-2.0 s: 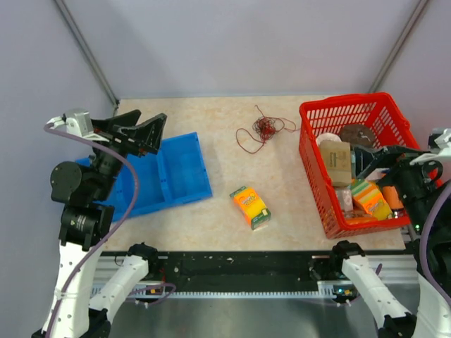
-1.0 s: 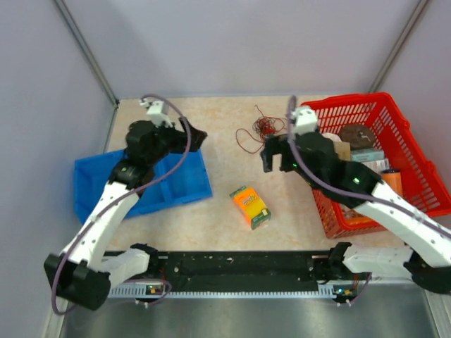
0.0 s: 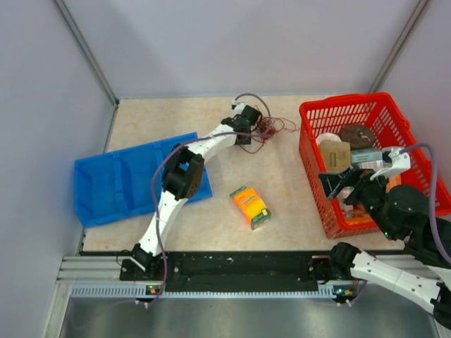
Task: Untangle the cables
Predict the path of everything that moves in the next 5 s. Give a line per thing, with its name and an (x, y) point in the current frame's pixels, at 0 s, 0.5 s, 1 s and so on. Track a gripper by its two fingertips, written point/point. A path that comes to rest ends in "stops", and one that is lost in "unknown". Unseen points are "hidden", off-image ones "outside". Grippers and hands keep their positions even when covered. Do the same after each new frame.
thick red cable: (255, 137) (248, 135) (240, 133) (224, 139) (219, 145) (215, 146) (205, 142) (172, 142) (136, 150) (164, 151) (160, 146)
tangle of thin red and black cables: (266, 127) (262, 134) (257, 141) (241, 164) (231, 175) (229, 178) (241, 174) (252, 155) (251, 160) (253, 165) (253, 165)
robot's left gripper: (232, 141)/(241, 141) (236, 139)/(236, 139) (226, 123)/(226, 123) (203, 125)/(203, 125) (203, 127)/(203, 127) (202, 127)/(202, 127) (192, 126)/(192, 126) (106, 135)/(106, 135) (55, 142)/(55, 142) (102, 114)/(102, 114) (102, 109)/(102, 109)
robot's right gripper: (320, 172)/(345, 172) (318, 175)/(343, 175) (269, 169)/(297, 163) (248, 148)/(269, 146) (228, 170)/(245, 163) (224, 175)/(235, 168) (240, 168)/(240, 168) (265, 141)/(265, 141) (272, 142)/(275, 142) (252, 146)/(271, 140) (204, 190)/(211, 169)

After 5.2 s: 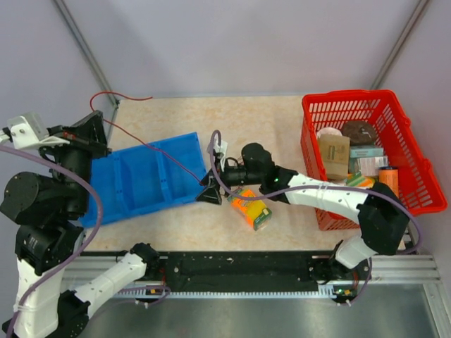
thick red cable: (153, 143) (189, 147) (226, 144) (228, 155) (232, 154) (230, 157) (228, 157) (210, 152) (180, 139) (175, 142) (185, 165)
robot's left gripper: (100, 110)/(100, 110) (152, 135)/(152, 135) (216, 151)/(216, 151) (223, 157)/(223, 157) (224, 156)/(224, 156) (226, 157)/(226, 157) (227, 156)/(228, 157) (214, 151)/(214, 151) (182, 141)/(182, 141) (178, 131)/(178, 131) (176, 157)/(176, 157)
robot's right gripper: (195, 197)/(199, 184) (201, 147)/(201, 147) (212, 124)/(212, 124) (218, 133)/(218, 133) (225, 134)/(225, 134) (221, 135)/(221, 135) (215, 139)/(215, 139) (221, 143)/(237, 140) (254, 155)/(274, 150) (254, 160)/(274, 155) (255, 162)/(275, 157)

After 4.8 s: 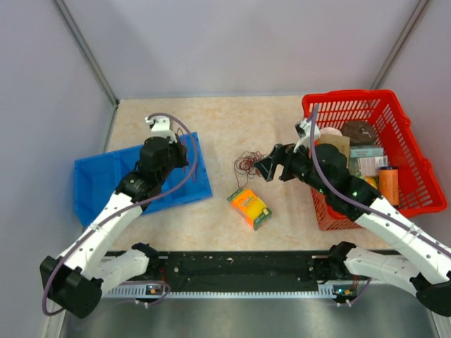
thick red cable: (186, 155) (183, 177) (188, 180) stops
tangle of thin red and black cables: (253, 165) (253, 165) (253, 165) (253, 165) (253, 165) (253, 165) (249, 168) (239, 173) (242, 167) (234, 161) (232, 157)
robot's left gripper: (185, 148)/(185, 148) (189, 169)/(189, 169) (177, 170)/(188, 163) (197, 155)/(211, 151) (205, 166)/(218, 164) (206, 165)/(219, 164) (212, 167)/(223, 167) (234, 157)/(244, 162) (247, 142)/(247, 142) (241, 129)/(241, 129) (241, 127)/(241, 127)
robot's right gripper: (255, 162)/(275, 157) (254, 163)/(273, 158) (250, 167)/(270, 161) (249, 159)/(262, 157) (247, 164)/(256, 165) (248, 164)/(254, 166) (252, 158)/(252, 158) (240, 124)/(240, 124) (241, 118)/(242, 118) (252, 152)/(266, 150) (236, 156)/(244, 154)

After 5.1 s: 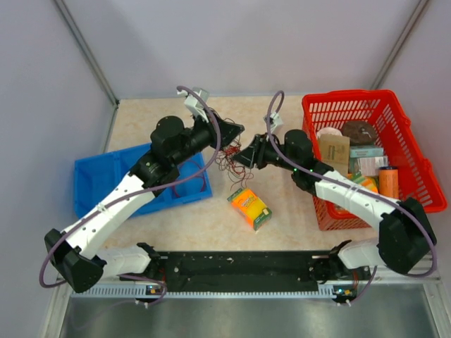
tangle of thin red and black cables: (231, 156) (236, 151) (240, 148) (243, 149) (243, 150) (243, 149) (241, 149) (241, 168) (240, 169) (246, 171) (269, 168)
robot's left gripper: (243, 127)/(243, 127) (248, 128)/(248, 128) (220, 101)/(220, 101) (158, 96)/(158, 96) (104, 92)/(104, 92) (81, 92)/(81, 92) (31, 107)/(31, 107) (219, 121)/(219, 121) (225, 137)/(225, 137) (239, 147)/(239, 147) (251, 170)/(256, 168)
robot's right gripper: (233, 157)/(238, 155) (236, 148)/(236, 148) (253, 156)/(253, 156) (262, 151)/(262, 151) (270, 141)/(274, 141) (273, 148)/(286, 146) (262, 143)/(279, 140) (269, 134)/(269, 134) (254, 155)/(263, 153) (258, 161)/(258, 161) (257, 134)/(257, 134)

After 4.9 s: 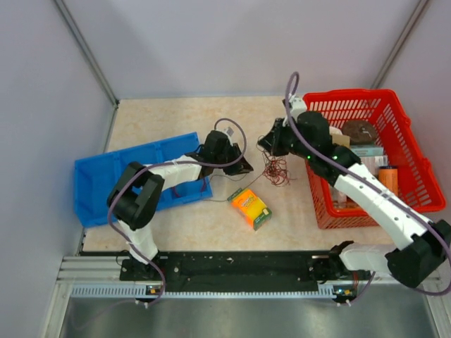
tangle of thin red and black cables: (271, 171) (258, 157) (256, 143) (260, 140) (254, 138) (253, 145) (258, 144) (258, 146) (251, 146) (237, 149) (238, 147)
robot's left gripper: (250, 170)/(252, 169) (243, 162)/(254, 160) (234, 147)/(248, 149) (251, 142)/(258, 143) (252, 138)/(252, 138) (243, 153)/(243, 153) (238, 157)/(241, 156) (228, 152)/(228, 152) (224, 152)/(224, 152) (225, 129)/(225, 129) (226, 117)/(226, 117)
robot's right gripper: (259, 142)/(259, 142) (254, 112)/(254, 112) (253, 105)/(253, 105) (250, 105)/(250, 105) (252, 102)/(252, 102) (272, 85)/(272, 85) (321, 56)/(321, 56) (330, 43)/(330, 43) (356, 51)/(356, 51) (256, 111)/(261, 110) (252, 145)/(267, 140)

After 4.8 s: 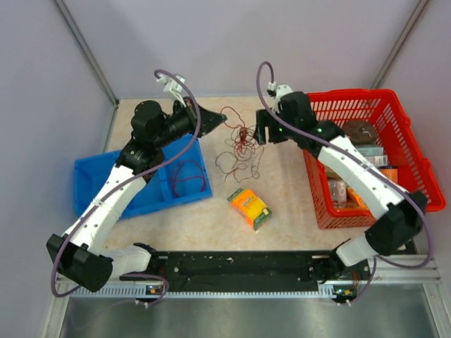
tangle of thin red and black cables: (241, 146) (234, 148) (225, 150) (194, 158) (213, 155) (220, 162) (230, 152) (248, 130) (258, 116) (254, 124) (252, 131)
robot's left gripper: (225, 117)/(225, 117) (227, 118)/(227, 118) (226, 117)/(226, 117) (191, 115)/(191, 115) (208, 114)/(208, 114) (218, 114)/(218, 114) (227, 113)/(227, 113) (229, 114)/(229, 114) (239, 155)/(241, 155) (231, 132)/(242, 134) (243, 115)/(249, 117)
robot's right gripper: (255, 135)/(272, 131) (238, 143)/(250, 138) (236, 138)/(236, 138) (274, 137)/(274, 137) (239, 150)/(249, 146) (227, 146)/(237, 141) (213, 150)/(213, 150) (249, 101)/(249, 101) (264, 82)/(264, 82) (255, 95)/(255, 95) (252, 97)/(252, 97)

